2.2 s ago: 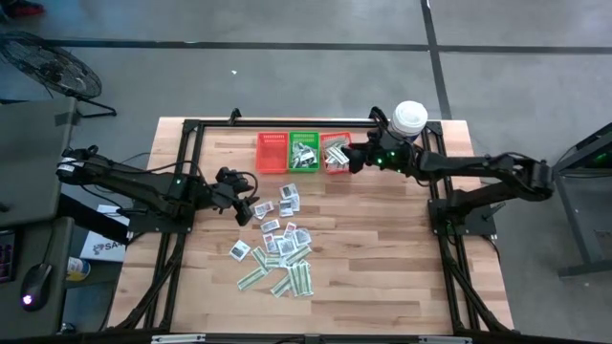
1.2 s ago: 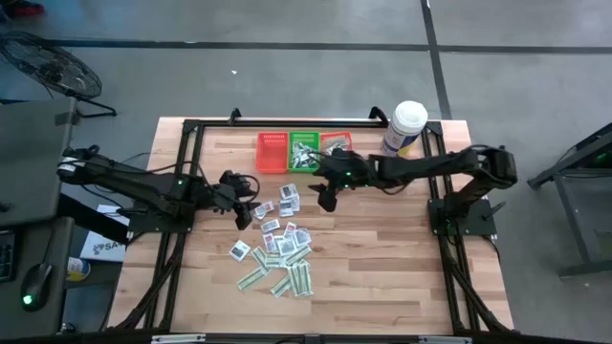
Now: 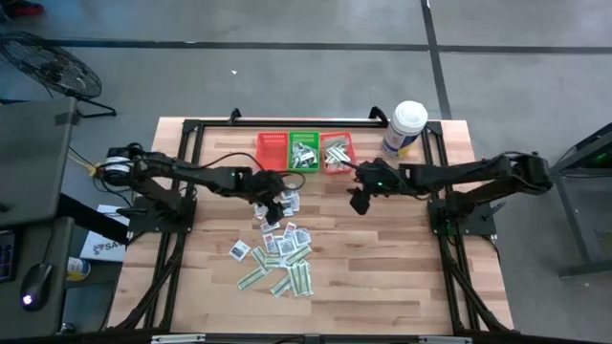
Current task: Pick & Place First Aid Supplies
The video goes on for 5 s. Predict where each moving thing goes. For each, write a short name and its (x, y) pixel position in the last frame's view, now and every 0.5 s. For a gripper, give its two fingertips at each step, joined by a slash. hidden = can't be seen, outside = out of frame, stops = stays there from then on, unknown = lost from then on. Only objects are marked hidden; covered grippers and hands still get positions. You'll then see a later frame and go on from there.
robot's left gripper: (280, 194)/(286, 207) (277, 190)/(284, 200) (279, 192)/(286, 203) (280, 195)/(284, 210) (283, 197)/(285, 212) (282, 201)/(285, 215) (282, 206)/(284, 212) (284, 209)/(284, 209) (281, 212)/(281, 212) (277, 216)/(277, 216) (282, 212)/(282, 212)

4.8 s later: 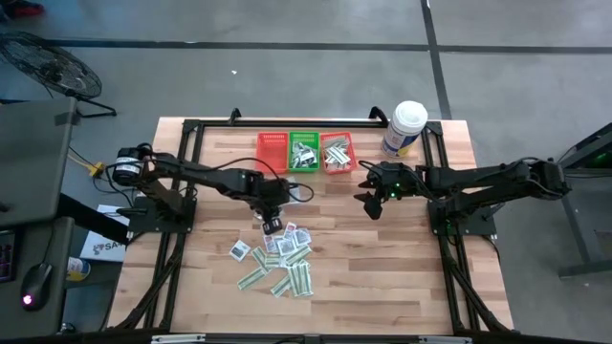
white square wipe packet: hidden hidden hidden (303, 175) (305, 153) stops
robot's left gripper: (279, 214)/(279, 214) (289, 208)/(289, 208) (298, 201)/(298, 201) (305, 176)/(305, 176) (300, 151)/(300, 151) (301, 143)/(301, 144) (300, 142)/(304, 148) (294, 160)/(297, 166) (289, 183)/(288, 192) (287, 182)/(286, 196) (286, 183)/(284, 196)
robot's right gripper: (353, 196)/(357, 186) (353, 196)/(357, 187) (353, 197)/(357, 187) (352, 194)/(356, 185) (352, 190)/(357, 182) (352, 184)/(359, 176) (353, 182)/(359, 176) (352, 187)/(358, 180) stops

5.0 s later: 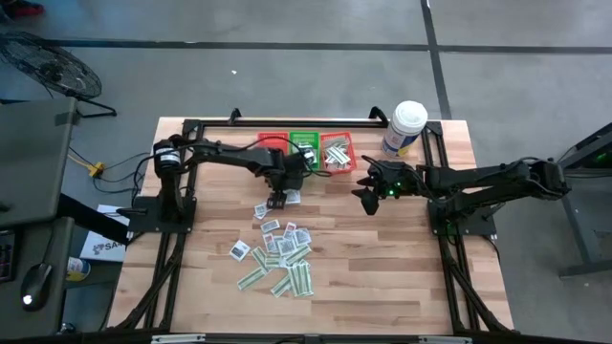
robot's left gripper: (286, 183)/(284, 196) (284, 189)/(283, 194) (279, 194)/(279, 195) (277, 192)/(277, 192) (282, 200)/(282, 200) (298, 191)/(298, 191) (301, 162)/(301, 162) (303, 150)/(303, 150) (303, 151)/(304, 154) (301, 150)/(303, 157) (299, 170)/(300, 178)

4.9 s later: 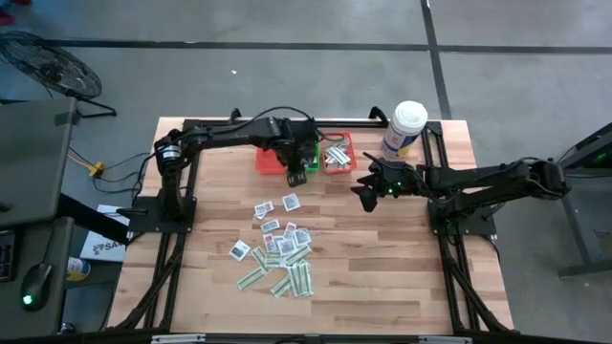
white square wipe packet: (291, 202) hidden hidden hidden hidden hidden hidden hidden hidden hidden (306, 147)
robot's left gripper: (299, 165)/(301, 173) (297, 188)/(299, 196) (294, 198)/(297, 210) (285, 197)/(290, 209) (287, 191)/(293, 201) (287, 195)/(293, 205) (281, 203)/(285, 208) (284, 207)/(284, 208) (294, 204)/(294, 204) (307, 170)/(307, 170) (302, 143)/(302, 143)

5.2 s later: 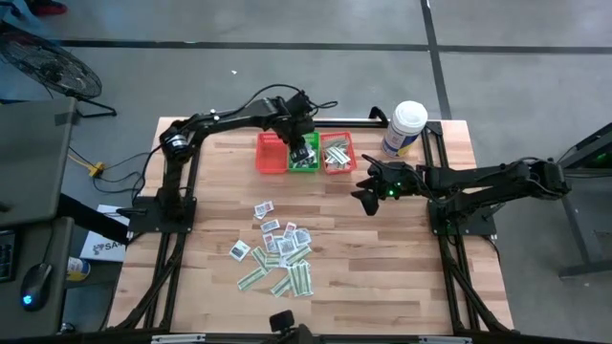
robot's left gripper: (304, 146)/(304, 146) (304, 147)/(304, 148) (301, 143)/(304, 150) (300, 142)/(302, 150) (305, 140)/(308, 151) (299, 153)/(303, 166) (294, 170)/(298, 183) (292, 186)/(296, 200) (275, 203)/(281, 217) (271, 220)/(276, 233) (267, 224)/(271, 237)
robot's right gripper: (350, 193)/(355, 185) (351, 189)/(357, 182) (351, 191)/(357, 183) (351, 191)/(356, 184) (350, 194)/(355, 187) (350, 198)/(355, 190) (351, 206)/(354, 198) (350, 214)/(353, 205) (339, 220)/(342, 210) (308, 232)/(311, 221) (304, 238)/(307, 227)

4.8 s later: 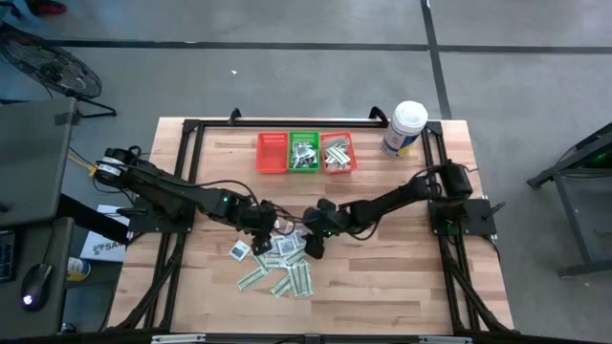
white square wipe packet: (302, 236) (302, 236) (302, 236) (306, 233) (310, 230) (310, 214) (306, 179) (303, 161) (300, 153) stops
robot's left gripper: (267, 223)/(271, 236) (267, 223)/(270, 237) (264, 222)/(267, 236) (263, 223)/(268, 236) (264, 223)/(268, 236) (264, 223)/(268, 236) (264, 223)/(269, 236) (262, 211)/(269, 224) (258, 200)/(264, 212) (249, 192)/(254, 201) (245, 190)/(250, 200)
robot's right gripper: (301, 237)/(304, 226) (304, 237)/(307, 226) (303, 235)/(304, 230) (305, 236)/(305, 236) (310, 229)/(310, 229) (309, 216)/(309, 216) (306, 173)/(306, 173) (306, 152)/(306, 152) (302, 143)/(302, 143) (302, 146)/(302, 146) (304, 152)/(304, 152)

